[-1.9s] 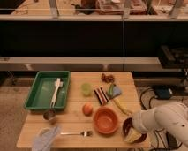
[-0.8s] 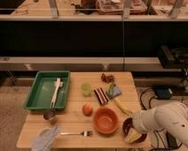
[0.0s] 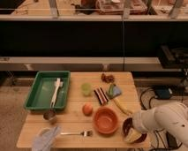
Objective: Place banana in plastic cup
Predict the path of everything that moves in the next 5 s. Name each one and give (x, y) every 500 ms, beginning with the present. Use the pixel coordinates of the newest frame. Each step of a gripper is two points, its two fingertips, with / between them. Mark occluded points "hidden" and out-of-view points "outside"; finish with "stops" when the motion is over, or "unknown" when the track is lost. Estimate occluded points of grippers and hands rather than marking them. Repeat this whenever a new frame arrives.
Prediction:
yellow banana: (122, 108) (122, 108) (122, 108) (121, 108) (121, 108) (121, 108) (121, 107) (122, 107) (122, 105) (123, 103) (124, 99)
robot's right gripper: (126, 138)/(125, 112) (126, 138)/(125, 112) (123, 127)/(125, 104) (120, 111)/(123, 92) (120, 111)/(125, 93) (118, 109)/(124, 93) (116, 108)/(123, 92) (114, 108)/(120, 94) (115, 105)/(118, 98) (117, 102)/(117, 101) (118, 98)/(118, 97)

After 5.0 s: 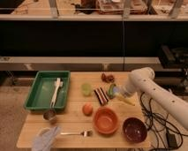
yellow banana: (124, 99) (123, 90) (117, 83) (116, 83) (111, 83) (102, 82) (92, 81) (89, 81) (86, 81) (86, 82) (86, 83)
robot's right gripper: (118, 98)/(118, 97) (117, 87)/(117, 86) (110, 81)/(110, 80) (110, 81)/(110, 80) (106, 80)/(106, 79) (90, 78)/(90, 77) (84, 76)/(84, 75) (81, 76)/(81, 75) (78, 77)/(78, 76) (77, 79)/(77, 78) (76, 84)/(77, 76)

